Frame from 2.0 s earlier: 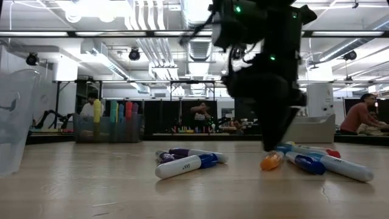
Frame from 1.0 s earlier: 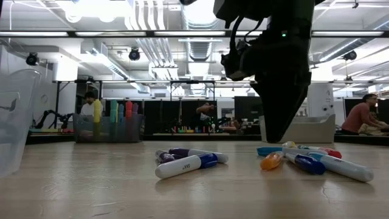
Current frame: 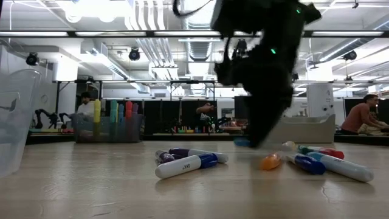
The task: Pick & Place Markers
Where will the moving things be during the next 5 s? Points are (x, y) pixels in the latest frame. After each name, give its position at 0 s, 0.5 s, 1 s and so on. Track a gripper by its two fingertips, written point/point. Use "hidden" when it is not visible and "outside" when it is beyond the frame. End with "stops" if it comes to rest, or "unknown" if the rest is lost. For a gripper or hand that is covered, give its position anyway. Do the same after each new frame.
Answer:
white marker with teal-blue cap: (266, 145) (205, 42) hidden hidden hidden hidden hidden hidden hidden hidden hidden
robot's left gripper: outside outside outside outside outside outside outside outside outside (48, 34)/(40, 8) outside
robot's right gripper: (256, 148)/(256, 148) (189, 40)/(190, 41) outside outside outside outside outside outside/(167, 6) (163, 2)/(168, 9) (219, 57)/(222, 59) (247, 100)/(251, 98)

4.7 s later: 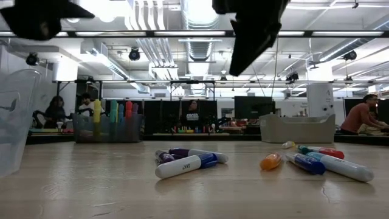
white marker with yellow cap: (289, 145) (289, 145) (289, 145) (289, 145) (289, 145) (273, 142) (226, 95) (191, 2) hidden hidden hidden
robot's left gripper: (91, 14)/outside outside outside outside outside outside outside outside outside outside outside
robot's right gripper: (232, 74)/(235, 75) (261, 117)/(265, 116) (270, 129)/(282, 128) (283, 141)/(299, 139) (284, 152)/(298, 151) (274, 147)/(276, 147) (224, 104)/(225, 105) outside outside outside outside

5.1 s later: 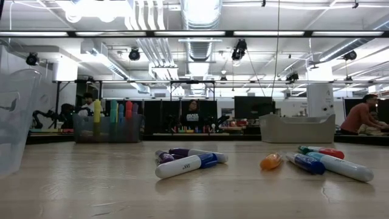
white marker with red cap: (322, 151) (322, 151) (322, 151) (322, 151) (322, 151) (322, 151) (322, 151) (322, 151) (329, 152) (272, 98) (193, 26)
white marker with green cap: (312, 152) (312, 152) (312, 152) (312, 152) (312, 152) (312, 152) (312, 152) (312, 152) (305, 152) (287, 152) (270, 152)
robot's left gripper: outside outside outside outside (9, 28)/outside outside outside outside outside outside outside
robot's right gripper: outside outside (177, 20)/(180, 27) (184, 36)/(186, 41) (199, 53)/(201, 56) (212, 67)/(217, 71) (289, 110)/(298, 111) (319, 138)/(329, 138) (335, 161)/(343, 160) (299, 138)/(301, 139) outside

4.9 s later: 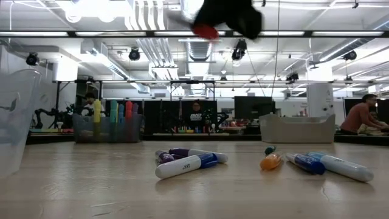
robot's right gripper: (197, 33)/(198, 36) outside outside outside outside (167, 27)/(171, 38) (180, 53)/(183, 60) (191, 65)/(194, 71) (248, 98)/(240, 98) (279, 125)/(266, 121) (276, 145)/(262, 140)

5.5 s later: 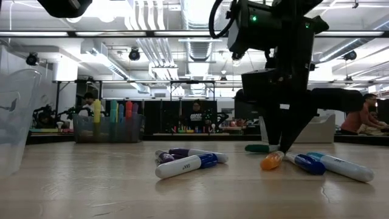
white marker with green cap: (272, 150) (221, 89) (192, 49) (168, 15) hidden hidden hidden hidden hidden hidden hidden
robot's right gripper: (286, 157)/(277, 155) (239, 112)/(238, 113) (173, 3)/(173, 5) outside outside outside (177, 14)/(176, 28) (209, 60)/(204, 71) (217, 72)/(212, 82) (219, 77)/(216, 87) (195, 99)/(202, 107)

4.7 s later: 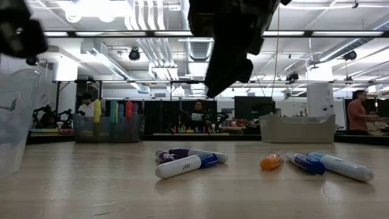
white marker with purple cap: (198, 155) (198, 155) (198, 155) (204, 154) (205, 128) (159, 28) (150, 8) (151, 6) hidden hidden hidden
robot's left gripper: outside outside outside outside outside outside (132, 1)/outside outside outside outside outside
robot's right gripper: (210, 85)/(211, 96) (201, 108)/(207, 115) (187, 141)/(197, 147) (201, 176)/(207, 174) (210, 139)/(211, 139) (155, 27)/(157, 29) (141, 1)/(143, 4) (141, 2)/(143, 4) (155, 17)/(159, 27) (157, 29)/(162, 38) (160, 35)/(164, 42)

